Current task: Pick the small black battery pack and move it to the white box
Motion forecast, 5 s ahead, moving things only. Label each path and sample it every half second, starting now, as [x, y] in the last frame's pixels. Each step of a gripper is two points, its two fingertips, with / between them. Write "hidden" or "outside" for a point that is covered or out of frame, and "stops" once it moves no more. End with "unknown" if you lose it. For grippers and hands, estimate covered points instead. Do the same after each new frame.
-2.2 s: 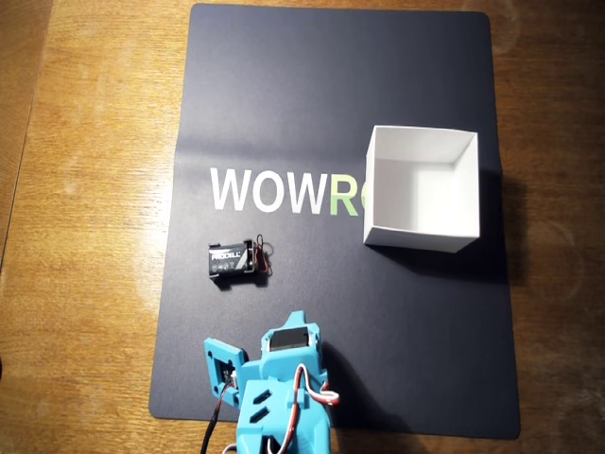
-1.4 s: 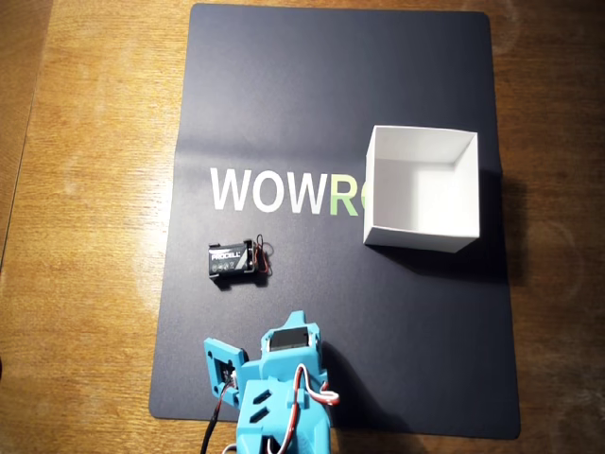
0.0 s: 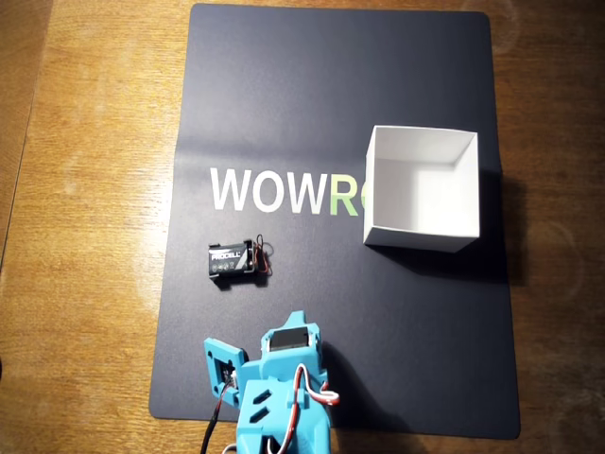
blue robot gripper: [298, 311]/[298, 318] [298, 311]/[298, 318] [298, 311]/[298, 318] [298, 310]/[298, 317] [290, 302]/[291, 308] [259, 280]/[261, 288] [239, 268]/[243, 282] [223, 253]/[234, 291] [221, 245]/[234, 290] [224, 240]/[236, 286] [227, 235]/[238, 283]

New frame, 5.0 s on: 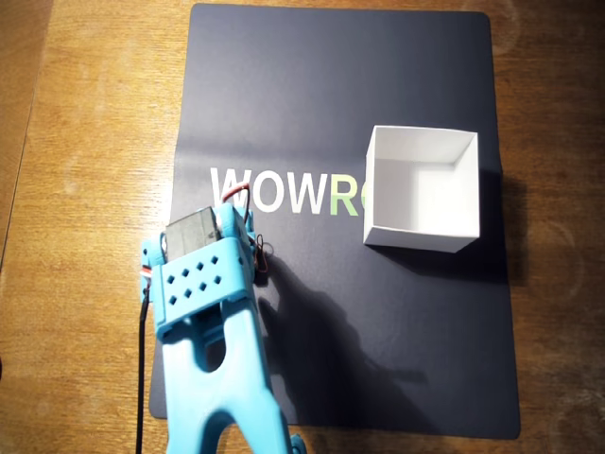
blue robot gripper: [227, 235]/[238, 283] [228, 238]/[239, 287] [225, 234]/[236, 280] [222, 236]/[234, 282] [222, 238]/[234, 283] [223, 240]/[234, 284] [223, 242]/[234, 285] [224, 246]/[234, 287] [226, 252]/[234, 286] stops

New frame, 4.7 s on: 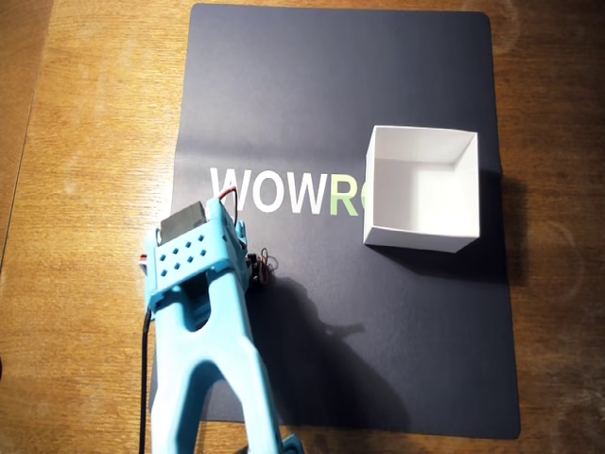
small black battery pack: [236, 269] [236, 269] [236, 269] [239, 272] [241, 263] [244, 226] [261, 179] [305, 148] [364, 144] [416, 138] hidden
blue robot gripper: [226, 253]/[233, 286] [226, 253]/[233, 286] [226, 253]/[233, 286] [228, 257]/[236, 289] [230, 247]/[238, 280] [234, 209]/[240, 244] [251, 161]/[257, 198] [296, 129]/[300, 167] [357, 124]/[357, 165] [414, 116]/[406, 158] [458, 136]/[443, 177]

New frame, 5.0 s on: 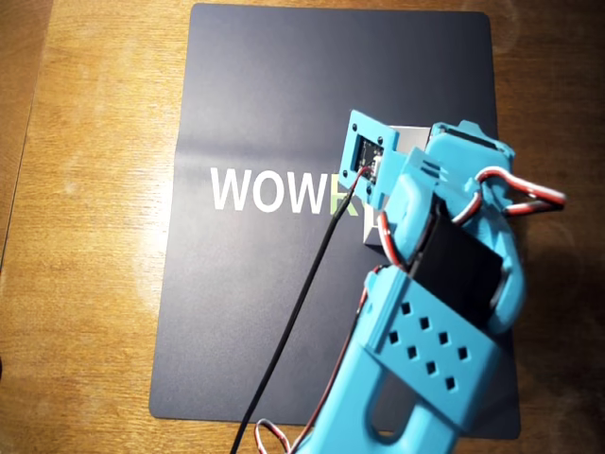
blue robot gripper: [458, 136]/[443, 177] [443, 140]/[429, 178] [432, 136]/[419, 172] [417, 157]/[405, 191] [412, 163]/[400, 199] [413, 157]/[399, 200] [414, 151]/[399, 200] [342, 93]/[346, 147] [293, 129]/[302, 170] [294, 202]/[298, 222] [295, 257]/[296, 264]

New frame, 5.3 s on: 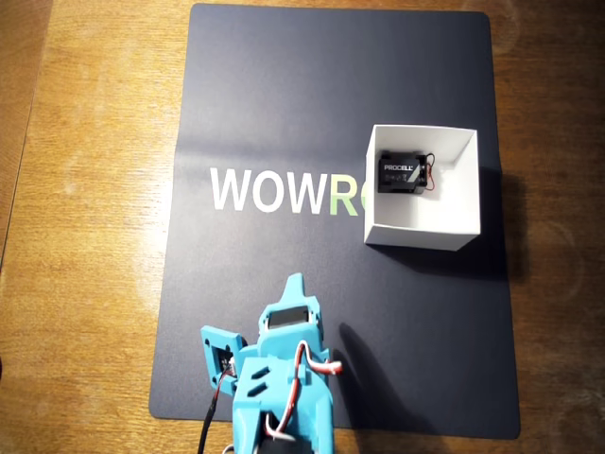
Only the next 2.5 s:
blue robot gripper: [295, 274]/[296, 281] [297, 290]/[298, 297] [299, 306]/[299, 313] [301, 311]/[301, 317] stops

